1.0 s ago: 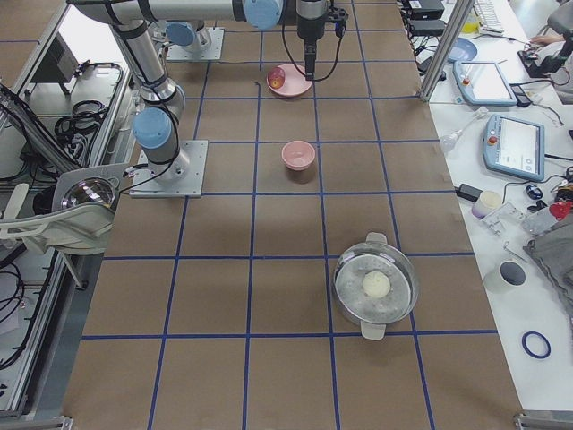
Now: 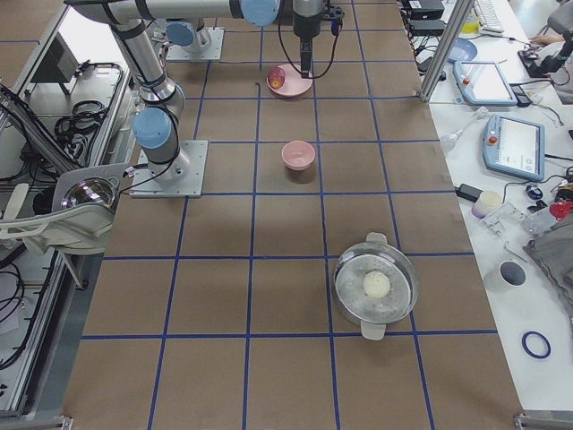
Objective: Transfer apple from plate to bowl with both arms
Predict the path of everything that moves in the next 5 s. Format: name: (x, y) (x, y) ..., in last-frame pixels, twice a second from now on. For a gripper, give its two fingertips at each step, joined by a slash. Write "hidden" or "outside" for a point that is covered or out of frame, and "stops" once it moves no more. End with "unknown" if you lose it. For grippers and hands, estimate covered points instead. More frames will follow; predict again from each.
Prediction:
red apple: (277, 78) (277, 78) (277, 78) (277, 78) (277, 78) (277, 78) (277, 78) (281, 74) (294, 61) (306, 49) (306, 49)
left gripper: outside outside outside outside (286, 63)/(286, 56) (283, 68)/(283, 61) (280, 76)/(280, 68) (282, 77)/(282, 69) (295, 65)/(294, 57) (307, 54)/(306, 46) (307, 54)/(306, 46)
right gripper: (305, 78)/(305, 71) (305, 78)/(305, 71) (305, 78)/(305, 71) (305, 84)/(306, 77) (305, 90)/(307, 83) (304, 116)/(306, 108) (301, 153)/(305, 142) (300, 175)/(303, 164) (299, 169)/(301, 161) (298, 162)/(300, 157) (297, 137)/(298, 133)

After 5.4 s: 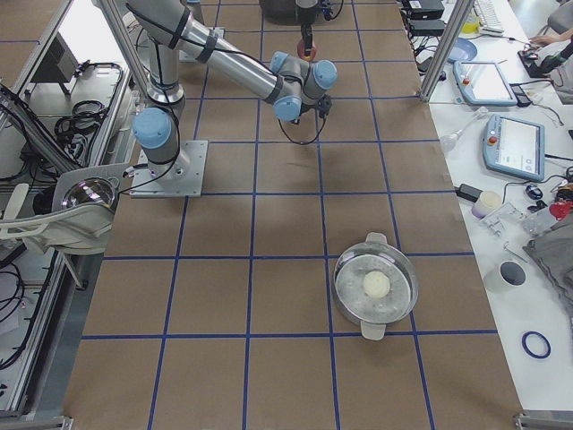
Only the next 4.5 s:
red apple: (306, 49) (304, 53) (302, 61) (300, 80) (298, 98) (297, 111) stops
left gripper: (307, 54)/(306, 46) (305, 58)/(304, 50) (303, 66)/(302, 58) (301, 84)/(300, 76) (299, 103)/(298, 94) (297, 113)/(297, 104) (297, 110)/(297, 98) outside outside outside
right gripper: (295, 120)/(297, 116) (295, 125)/(297, 121) (296, 131)/(298, 126) (298, 138)/(301, 130) (300, 144)/(304, 135) (301, 149)/(306, 138) (302, 150)/(307, 139) (306, 128)/(310, 118) (306, 104)/(309, 94) (303, 86)/(304, 78)

